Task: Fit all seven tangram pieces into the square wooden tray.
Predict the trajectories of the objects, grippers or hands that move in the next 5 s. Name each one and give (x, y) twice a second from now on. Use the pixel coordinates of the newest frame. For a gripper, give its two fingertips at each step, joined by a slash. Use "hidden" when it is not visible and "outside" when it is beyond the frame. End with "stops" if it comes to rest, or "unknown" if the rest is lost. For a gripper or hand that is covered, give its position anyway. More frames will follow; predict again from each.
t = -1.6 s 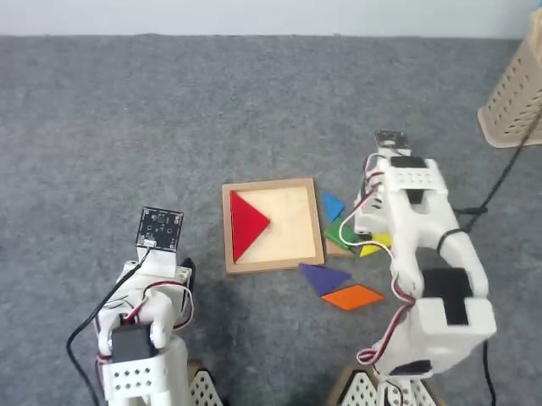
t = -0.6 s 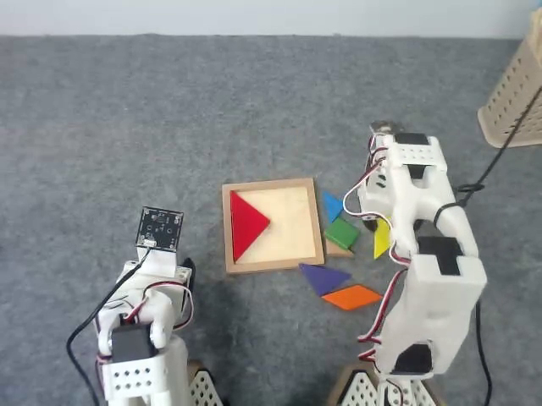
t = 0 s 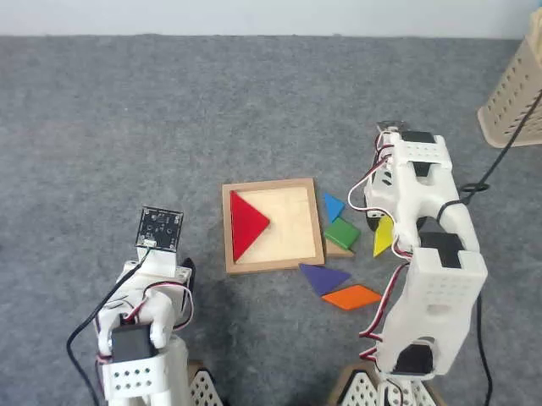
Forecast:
yellow triangle: (389, 223) (375, 213) (364, 205) (368, 203) (370, 202) (372, 202) (373, 201) (373, 201) (380, 206) (380, 207) (373, 211)
right gripper: (374, 226)/(401, 221) (348, 215)/(373, 207) (330, 204)/(354, 194) (347, 192)/(374, 183) (356, 198)/(385, 189) (358, 198)/(388, 189) (359, 197)/(388, 187) (359, 196)/(389, 186) (370, 200)/(398, 190) (378, 208)/(401, 196) (368, 213)/(395, 203)

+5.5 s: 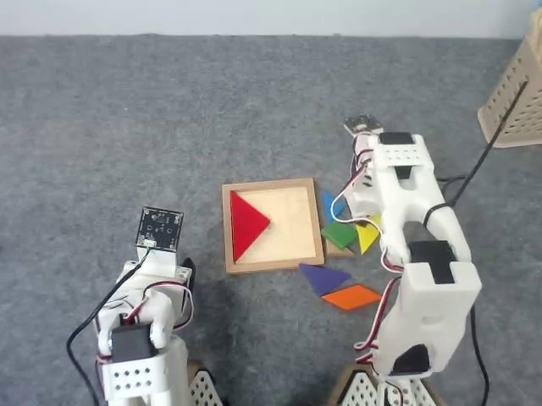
yellow triangle: (371, 217) (368, 220) (367, 221) (373, 230) (374, 232) (373, 230) (376, 232) (378, 233) (375, 232) (377, 225) (382, 220)
right gripper: (362, 222)/(393, 213) (350, 230)/(383, 219) (349, 228)/(380, 218) (360, 212)/(393, 204) (368, 220)/(402, 212) (362, 225)/(396, 217) (357, 238)/(391, 228) (359, 240)/(391, 232) (359, 240)/(387, 231) (362, 227)/(385, 221) (331, 220)/(351, 210)

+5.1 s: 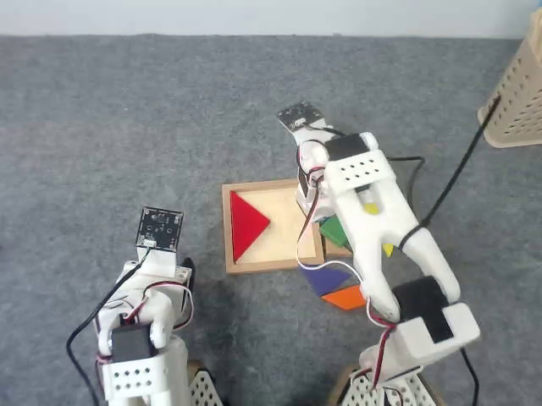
yellow triangle: (383, 219) (383, 219) (383, 219) (383, 219) (383, 219) (382, 218) (380, 217) (378, 216) (377, 217) (373, 222) (362, 217)
right gripper: (324, 218)/(345, 208) (335, 220)/(357, 211) (340, 222)/(363, 212) (349, 223)/(372, 209) (370, 227)/(393, 209) (378, 230)/(401, 211) (375, 230)/(396, 211) (372, 229)/(391, 211) (369, 228)/(383, 215) (371, 229)/(379, 221) (359, 222)/(368, 216)

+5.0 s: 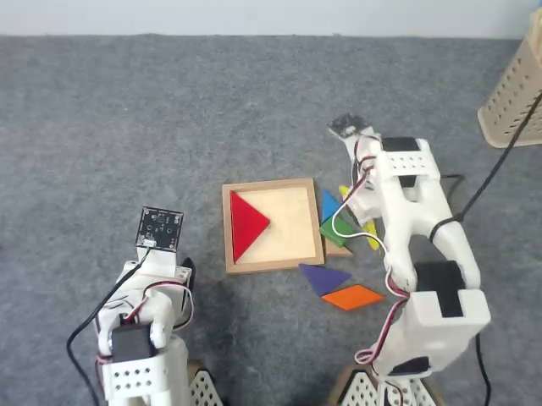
yellow triangle: (362, 217) (302, 197) (279, 197) (283, 194) (284, 202) (280, 207) (284, 193) (284, 193) (282, 196) (279, 201) (279, 201)
right gripper: (359, 222)/(368, 216) (303, 203)/(311, 196) (283, 205)/(288, 197) (288, 202)/(292, 193) (290, 209)/(294, 199) (294, 211)/(300, 196) (304, 206)/(312, 189) (302, 195)/(314, 182) (288, 188)/(301, 179) (289, 199)/(301, 191) (318, 211)/(331, 203)

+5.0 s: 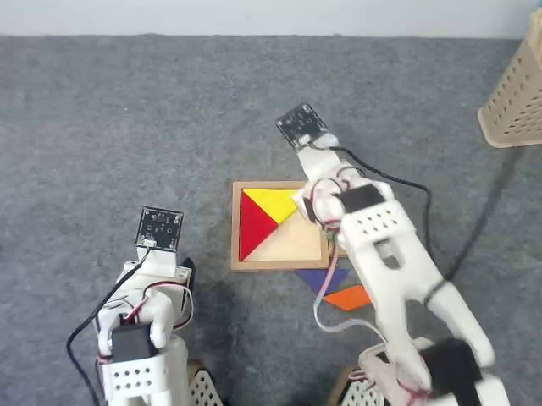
orange parallelogram: (352, 297) (352, 297) (353, 297) (358, 297) (361, 301) (372, 305) (373, 309) (365, 310) (366, 311) (367, 317) (368, 326)
right gripper: (318, 211)/(331, 203) (341, 293)/(352, 277) (342, 295)/(355, 278) (352, 294)/(366, 277) (358, 300)/(369, 286) (367, 293)/(379, 284) (371, 264)/(383, 257) (359, 253)/(373, 244) (347, 301)/(362, 289) (349, 308)/(366, 297) (350, 303)/(369, 292)

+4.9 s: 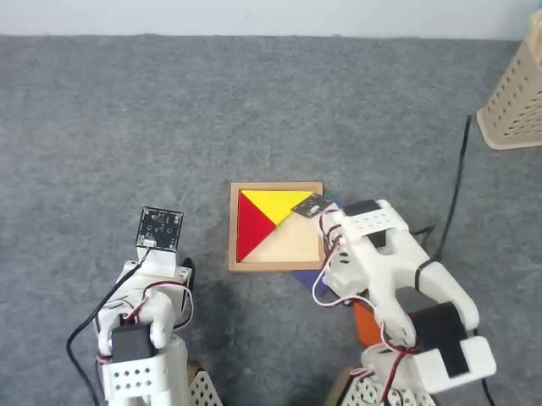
orange parallelogram: (368, 326) (368, 328) (368, 328) (372, 327) (375, 326) (381, 320) (394, 301) (396, 297) (396, 298) (400, 304) (401, 304)
right gripper: (350, 303)/(368, 293) (352, 304)/(369, 288) (361, 331)/(379, 313) (363, 328)/(381, 311) (365, 326)/(384, 308) (368, 325)/(387, 306) (379, 288)/(399, 270) (392, 260)/(410, 244) (399, 287)/(418, 274) (394, 300)/(414, 287) (386, 300)/(406, 285)

